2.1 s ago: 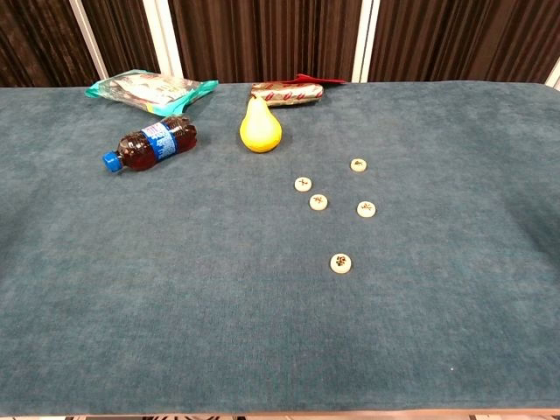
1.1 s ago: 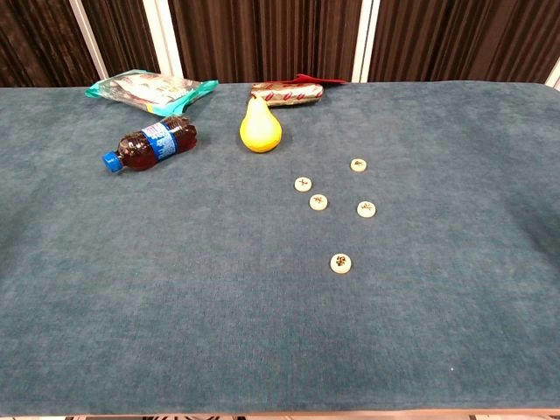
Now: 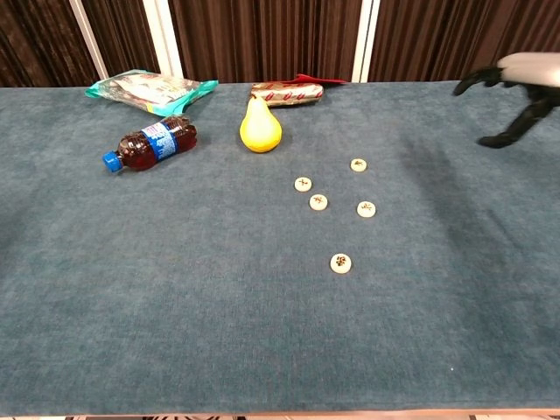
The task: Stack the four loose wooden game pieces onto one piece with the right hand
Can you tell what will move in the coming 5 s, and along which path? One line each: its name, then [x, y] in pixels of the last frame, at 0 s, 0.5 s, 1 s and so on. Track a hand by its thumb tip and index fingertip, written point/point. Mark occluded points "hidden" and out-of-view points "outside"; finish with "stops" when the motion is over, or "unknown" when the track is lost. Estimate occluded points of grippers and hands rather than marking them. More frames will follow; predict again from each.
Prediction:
round wooden piece with dark marking: [358, 165] [358, 165] [358, 165] [358, 165] [358, 165] [358, 165] [359, 165] [360, 166] [358, 163] [356, 152] [375, 188]
five-fingered robot hand: [480, 141]/[455, 93] [423, 161]/[412, 132] [388, 164]/[382, 143] [368, 168]/[363, 148] [361, 170]/[358, 154] [357, 171]/[356, 158] [356, 170]/[355, 158] [360, 173]/[358, 160] [359, 170]/[358, 157] [359, 160]/[356, 146] [380, 198]/[372, 179]

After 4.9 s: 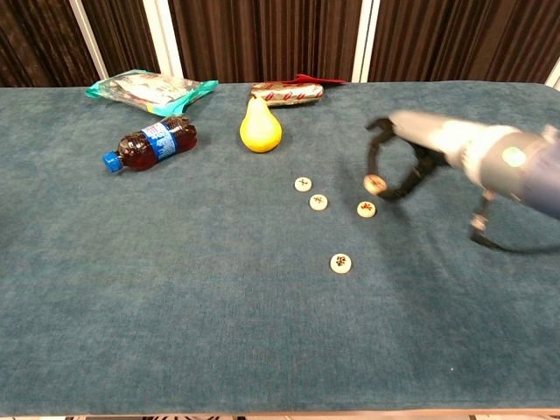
round wooden piece with dark marking: [374, 184] [377, 205] [367, 205] stops
five-fingered robot hand: [381, 194]/[372, 175] [380, 213]/[374, 196] [370, 213]/[363, 196] [367, 211]/[362, 195] [368, 210]/[362, 195] [369, 212]/[363, 196] [373, 212]/[367, 195] [373, 212]/[367, 196] [374, 212]/[367, 197] [371, 213]/[363, 198] [345, 211]/[335, 193]

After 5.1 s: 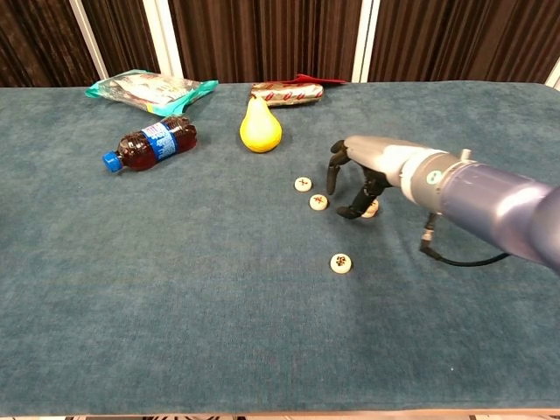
round wooden piece with red character: [318, 202] [318, 202] [318, 202] [318, 202] [319, 202] [319, 201] [325, 189] [357, 181] [372, 193] [373, 197] [370, 198]
five-fingered robot hand: [339, 210]/[330, 192] [326, 207]/[319, 190] [326, 209]/[320, 193] [325, 211]/[319, 195] [321, 212]/[316, 195] [319, 210]/[315, 194] [325, 198]/[321, 182] [358, 190]/[351, 173] [373, 202]/[367, 185] [373, 205]/[367, 189] [371, 206]/[365, 190]

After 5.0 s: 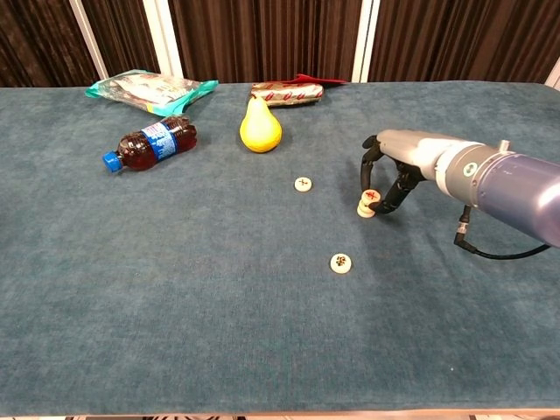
five-fingered robot hand: [371, 206]/[365, 190] [367, 209]/[361, 192] [371, 207]/[364, 191] [369, 208]/[363, 193] [370, 209]/[363, 193] [368, 207]/[360, 190] [353, 201]/[344, 181] [321, 191]/[314, 169] [311, 193]/[305, 170] stops

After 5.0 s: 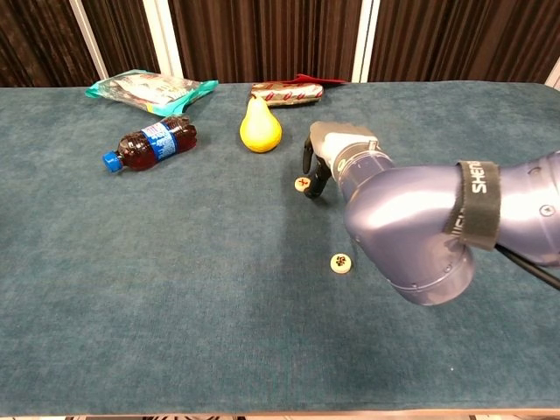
round wooden piece with red cross: [303, 184] [303, 184] [303, 184] [303, 186] [305, 182] [317, 158] [359, 176] [375, 191] [370, 193] stops
five-fingered robot hand: [307, 192]/[306, 171] [305, 192]/[305, 178] [303, 193]/[303, 179] [302, 195]/[303, 180] [304, 192]/[305, 176] [317, 167]/[316, 150] [361, 186]/[356, 167] [377, 200]/[373, 183] [371, 204]/[368, 185] stops

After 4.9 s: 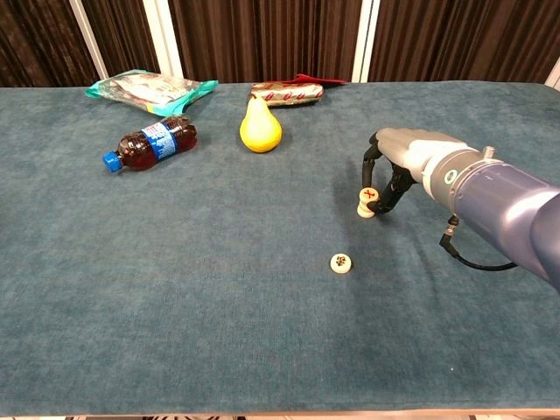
five-fingered robot hand: [370, 205]/[367, 187] [370, 202]/[366, 185] [370, 201]/[363, 181] [365, 199]/[354, 171] [356, 234]/[333, 195] [348, 256]/[319, 219] [342, 268]/[311, 232] [345, 272]/[323, 246] [347, 272]/[330, 250] [349, 274]/[336, 255] [349, 271]/[337, 253]

